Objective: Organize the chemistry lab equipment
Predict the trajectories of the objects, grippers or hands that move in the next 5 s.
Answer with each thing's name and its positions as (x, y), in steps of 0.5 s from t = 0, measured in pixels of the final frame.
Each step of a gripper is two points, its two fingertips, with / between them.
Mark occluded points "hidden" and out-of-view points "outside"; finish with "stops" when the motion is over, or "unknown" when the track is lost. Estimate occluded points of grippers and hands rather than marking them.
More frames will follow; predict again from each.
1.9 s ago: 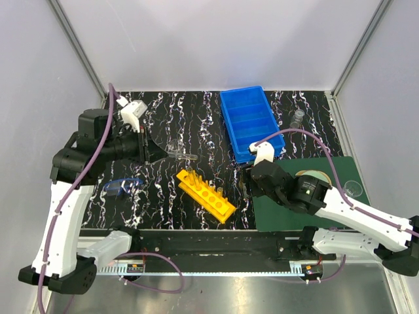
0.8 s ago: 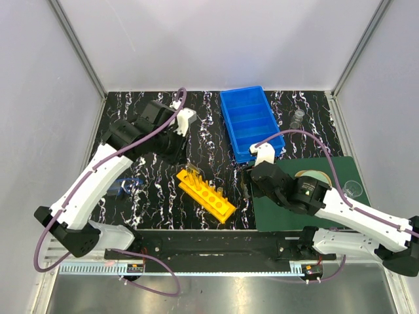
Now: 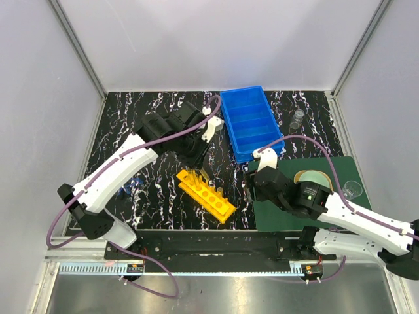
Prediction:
glass test tube: (204, 173) (201, 178) (200, 182) (200, 184) (202, 184) (203, 185) (204, 186) (204, 187) (204, 188) hidden (195, 183)
robot's left gripper: (199, 166)/(201, 168) (197, 172)/(200, 174) (198, 179)/(201, 181) (199, 180)/(201, 182) (201, 180)/(204, 182) (202, 182)/(204, 184) (203, 185)/(205, 187) (204, 187)/(206, 189) (205, 188)/(207, 190) (203, 188)/(209, 193) (198, 182)/(214, 197)

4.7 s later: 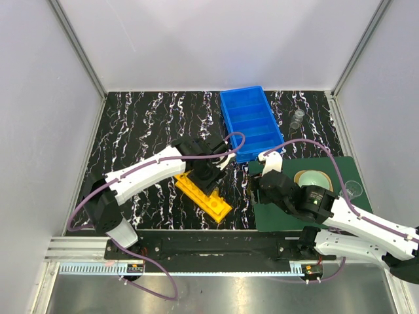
robot's left gripper: (201, 187)/(210, 195) (198, 179)/(215, 195) (200, 166)/(218, 182) (188, 154)/(210, 168) (175, 160)/(198, 171) (165, 161)/(189, 169) (162, 168)/(185, 175) (159, 168)/(182, 176) stops
robot's right gripper: (247, 190)/(264, 185) (247, 190)/(264, 185) (246, 191)/(262, 186) (229, 203)/(243, 197) (217, 207)/(231, 201) (202, 159)/(218, 155) (194, 133)/(209, 132) (182, 141)/(196, 141) (177, 142)/(190, 143) (178, 143)/(187, 144) (182, 144)/(182, 144)

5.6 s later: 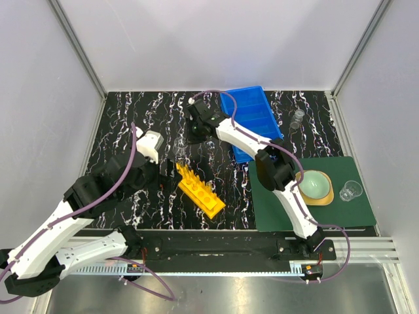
small glass beaker: (179, 147) (217, 127) (241, 132) (253, 139) (247, 142) (245, 144) stops
robot's left gripper: (158, 168)/(181, 177) (160, 168)/(183, 176) (158, 166)/(182, 174) (158, 166)/(182, 174) (158, 166)/(181, 174) (157, 166)/(181, 174) (157, 166)/(181, 174) (158, 166)/(181, 174) (159, 166)/(183, 174) (163, 164)/(186, 172) (168, 165)/(191, 174)
robot's right gripper: (187, 143)/(187, 143) (223, 111)/(223, 111) (250, 129)/(250, 129) (261, 136)/(261, 136) (255, 139)/(255, 139) (252, 143)/(252, 143) (251, 147)/(251, 147) (246, 146)/(256, 147) (256, 130)/(268, 131) (287, 121)/(301, 126) (295, 102)/(314, 112)

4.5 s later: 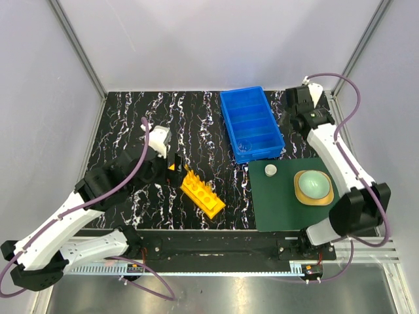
small glass flask: hidden (297, 119) (297, 119) (297, 119) (297, 119) (297, 119) (297, 120) (296, 118) (288, 101) (273, 123) (265, 140)
robot's left gripper: (163, 164)/(186, 172) (168, 165)/(191, 174) (174, 167)/(196, 176) (176, 167)/(198, 176) (177, 167)/(198, 176) (177, 165)/(198, 175) (176, 165)/(198, 175) (176, 166)/(198, 176) (175, 166)/(197, 176) (172, 167)/(194, 177) (169, 170)/(191, 179)
robot's right gripper: (288, 120)/(302, 126) (295, 102)/(314, 113) (294, 115)/(311, 124) (290, 115)/(307, 125) (290, 115)/(304, 123) (292, 117)/(301, 122) (292, 117)/(301, 122) (294, 117)/(303, 121) (284, 98)/(296, 102) (266, 123)/(278, 125) (260, 137)/(272, 139)

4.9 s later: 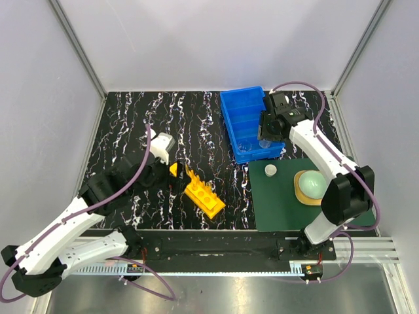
robot's right gripper: (261, 138)/(272, 140) (257, 139)/(268, 140) (256, 143)/(267, 144) (258, 145)/(269, 146) (259, 145)/(270, 146) (258, 145)/(271, 146) (259, 134)/(275, 136) (273, 124)/(290, 128) (273, 162)/(288, 165) (269, 170)/(283, 174) (274, 166)/(286, 171)

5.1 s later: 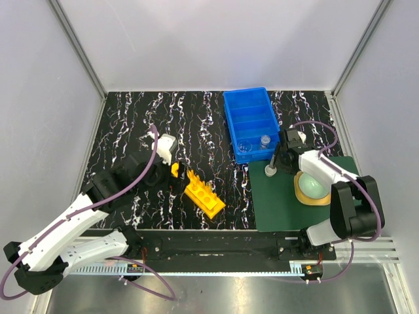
small white crucible: (270, 170) (272, 171) (272, 162) (267, 117) (250, 118) (243, 128) (241, 133) stops
robot's left gripper: (167, 171)/(189, 181) (167, 171)/(189, 181) (167, 171)/(189, 181) (168, 171)/(190, 181) (167, 171)/(189, 181) (166, 171)/(189, 180) (166, 171)/(188, 180) (166, 171)/(188, 180) (165, 170)/(187, 180) (161, 168)/(184, 177) (157, 169)/(181, 178)
robot's right gripper: (273, 167)/(286, 171) (275, 172)/(277, 173) (277, 163)/(277, 163) (271, 117)/(271, 117) (254, 120)/(254, 120) (247, 131)/(247, 131) (245, 137)/(245, 137) (240, 136)/(249, 137) (243, 123)/(254, 124) (226, 113)/(238, 113) (229, 122)/(240, 121)

